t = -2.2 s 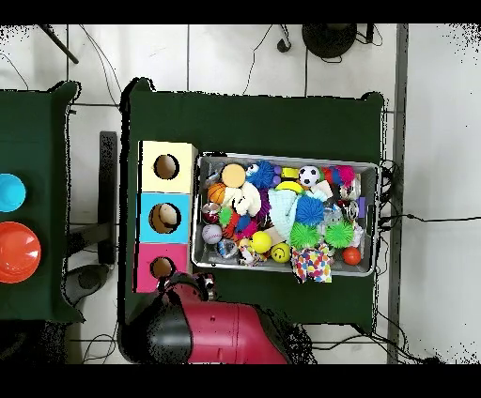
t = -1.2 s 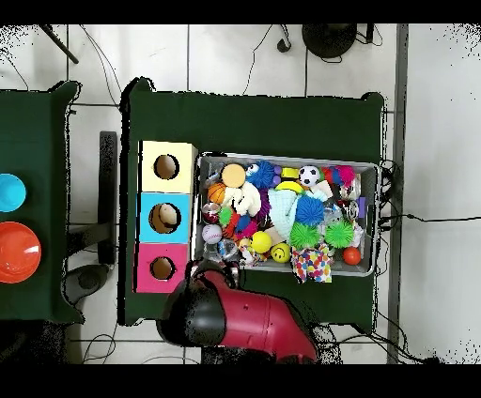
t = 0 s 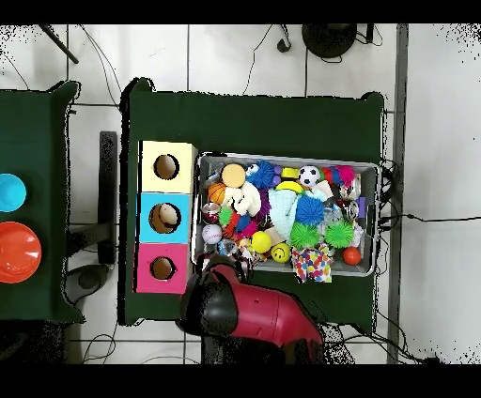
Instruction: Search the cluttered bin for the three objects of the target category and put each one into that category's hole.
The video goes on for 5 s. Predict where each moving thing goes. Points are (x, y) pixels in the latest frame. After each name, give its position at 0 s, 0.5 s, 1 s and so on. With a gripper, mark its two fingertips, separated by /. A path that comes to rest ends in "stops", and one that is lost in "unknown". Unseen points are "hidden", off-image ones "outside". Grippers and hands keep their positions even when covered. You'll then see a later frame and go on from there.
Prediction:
gripper: (221, 252)/(237, 253) (217, 253)/(232, 253) (209, 247)/(224, 246) (200, 239)/(216, 238) (201, 227)/(217, 225) (214, 227)/(229, 226) (232, 230)/(248, 231) (265, 239)/(281, 241) (300, 256)/(316, 260) (307, 262)/(323, 265) (299, 259)/(314, 261)

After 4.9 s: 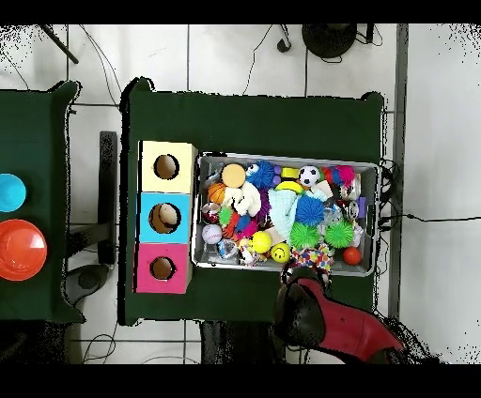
gripper: (300, 260)/(315, 262) (295, 257)/(310, 258) (294, 257)/(308, 258) (291, 260)/(306, 261) (291, 259)/(301, 259) (297, 260)/(297, 260) (298, 259)/(298, 259) (291, 248)/(291, 248) (276, 240)/(276, 240) (272, 240)/(287, 240) (286, 244)/(302, 244)

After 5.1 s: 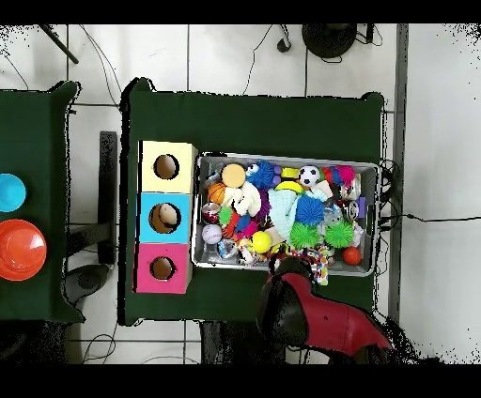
colorful polka-dot cloth: (311, 266) (311, 266) (310, 266) (309, 263) (306, 262) (304, 262) (295, 256) (283, 244) (268, 231) (249, 225) (228, 222)
gripper: (291, 246)/(306, 247) (302, 256)/(317, 257) (299, 263)/(313, 264) (296, 261)/(309, 260) (298, 260)/(302, 260) (298, 260)/(298, 260) (291, 255)/(291, 255) (278, 245)/(278, 245) (261, 233)/(261, 233) (241, 226)/(241, 226) (220, 223)/(220, 223)

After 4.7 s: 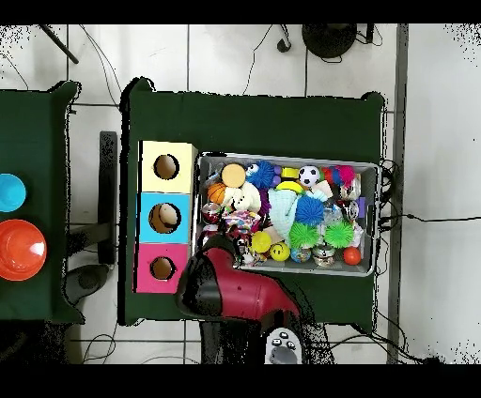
colorful polka-dot cloth: (241, 223) (219, 222) (208, 226) (206, 229) (206, 231) (206, 232) (207, 220) (204, 211) (202, 208) (200, 207) (197, 207)
gripper: (235, 225)/(235, 225) (211, 224)/(211, 224) (196, 229)/(196, 229) (197, 229)/(197, 229) (198, 232)/(198, 232) (196, 235)/(196, 235) (198, 223)/(198, 223) (195, 211)/(195, 211) (193, 206)/(193, 206) (191, 207)/(191, 207) (188, 206)/(188, 206)

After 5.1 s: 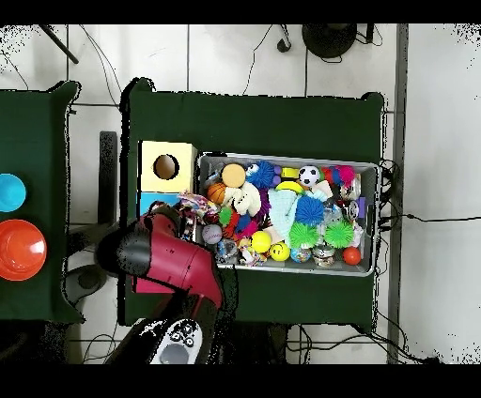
colorful polka-dot cloth: (197, 207) (170, 200) (160, 197) (162, 195) (163, 194) (164, 189) (167, 184) (172, 177) (178, 170) (178, 167) (174, 166)
gripper: (186, 206)/(186, 206) (162, 200)/(162, 200) (150, 197)/(150, 197) (156, 193)/(156, 193) (156, 192)/(156, 192) (157, 187)/(157, 187) (159, 183)/(159, 183) (164, 176)/(164, 176) (171, 170)/(171, 170) (175, 163)/(175, 163) (175, 160)/(175, 160)

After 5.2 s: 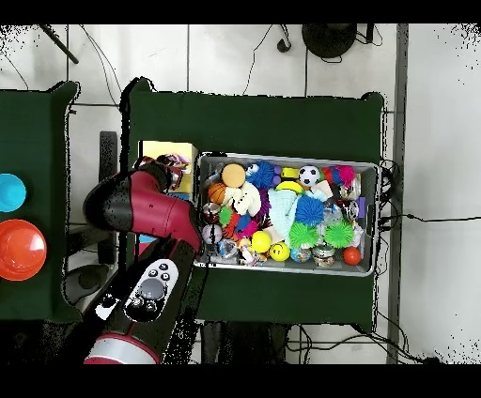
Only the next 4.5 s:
gripper: (175, 159)/(175, 159) (175, 157)/(175, 157) (176, 155)/(178, 156) (173, 155)/(183, 159) (172, 156)/(183, 160) (177, 158)/(177, 158) (174, 164)/(174, 164) (165, 163)/(176, 167) (166, 162)/(177, 168) (169, 166)/(169, 166)

